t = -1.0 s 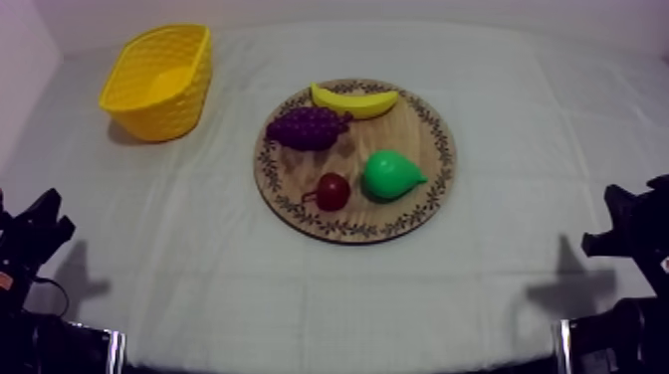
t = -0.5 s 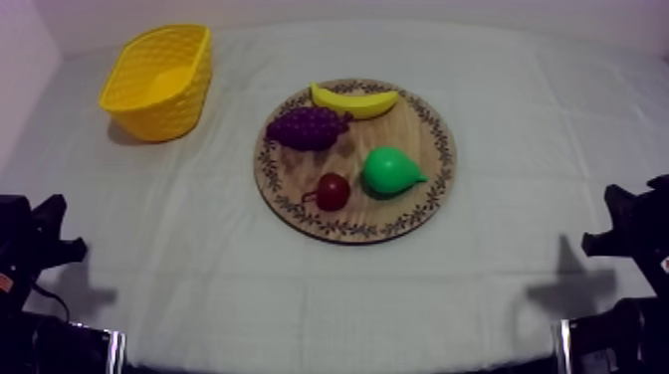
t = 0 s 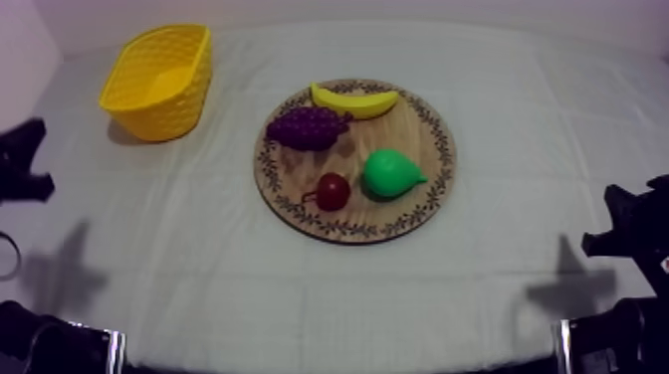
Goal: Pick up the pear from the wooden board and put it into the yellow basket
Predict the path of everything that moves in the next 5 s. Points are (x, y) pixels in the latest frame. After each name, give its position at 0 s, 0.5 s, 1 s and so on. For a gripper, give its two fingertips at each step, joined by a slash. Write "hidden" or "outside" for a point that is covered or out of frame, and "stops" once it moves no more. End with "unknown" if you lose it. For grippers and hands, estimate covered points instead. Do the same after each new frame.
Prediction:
green pear: (392, 173) (392, 172) (392, 173) (392, 173) (392, 173) (392, 174) (390, 176) (388, 177) (340, 107) (281, 18) (235, 21)
robot's left gripper: (46, 132)/(46, 132) outside (324, 74)/(324, 74) (314, 141)/(324, 155) (285, 124)/(342, 188) (308, 123)/(366, 183) (356, 138)/(398, 205) (371, 152)/(404, 209) (372, 150)/(399, 192) (282, 19)/(323, 56) (142, 14)/(183, 30)

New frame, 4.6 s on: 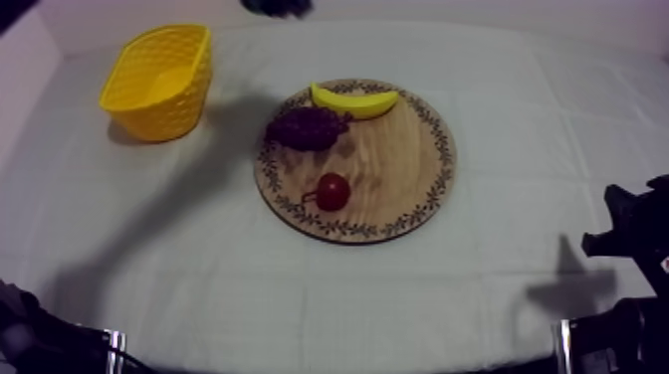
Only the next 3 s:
green pear: (269, 0) (227, 26) (185, 51) (161, 71) (165, 83) (169, 90) (171, 89)
robot's left gripper: outside/(286, 30) (132, 26)/(172, 40) (136, 61)/(172, 70) (152, 87)/(188, 95) (149, 75)/(181, 83) (141, 62)/(141, 62) (60, 97)/(60, 97)

